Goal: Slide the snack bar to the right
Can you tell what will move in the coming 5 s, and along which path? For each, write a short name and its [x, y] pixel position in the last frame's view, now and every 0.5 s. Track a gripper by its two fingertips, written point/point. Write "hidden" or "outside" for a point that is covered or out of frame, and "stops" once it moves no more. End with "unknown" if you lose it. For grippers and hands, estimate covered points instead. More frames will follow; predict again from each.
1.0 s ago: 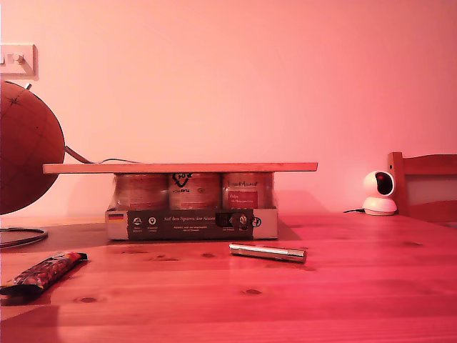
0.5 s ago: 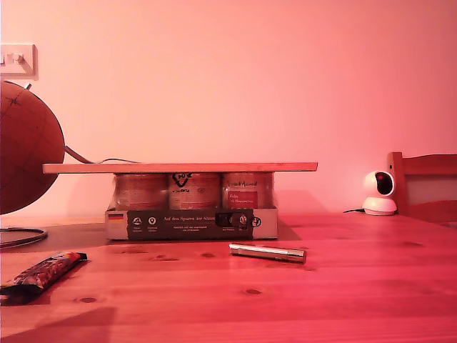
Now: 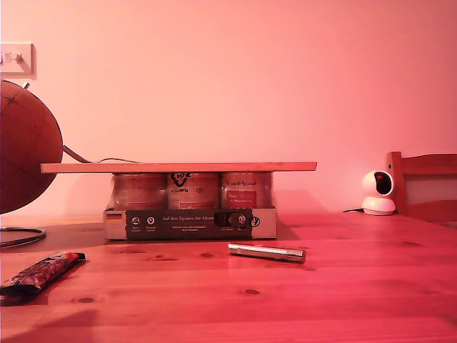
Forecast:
wrapped snack bar: [44, 274] [44, 274] [44, 274] [44, 274] [71, 273] [104, 271] [137, 270] [201, 273] [246, 261] [255, 273] [267, 282]
black robot gripper: outside outside [14, 229]/[59, 209] [31, 258]/[75, 245] [61, 265]/[100, 255] [94, 265]/[127, 258] [126, 264]/[153, 260] [188, 267]/[216, 261] [233, 258]/[264, 252] [245, 260]/[277, 245] [247, 225]/[257, 219]

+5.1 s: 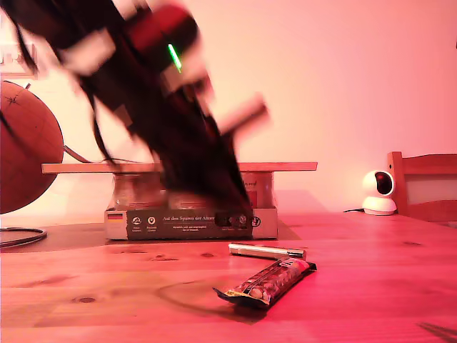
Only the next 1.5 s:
black robot gripper: [247, 216]/[252, 213] [169, 140]/[173, 137] [114, 125]/[118, 123] outside

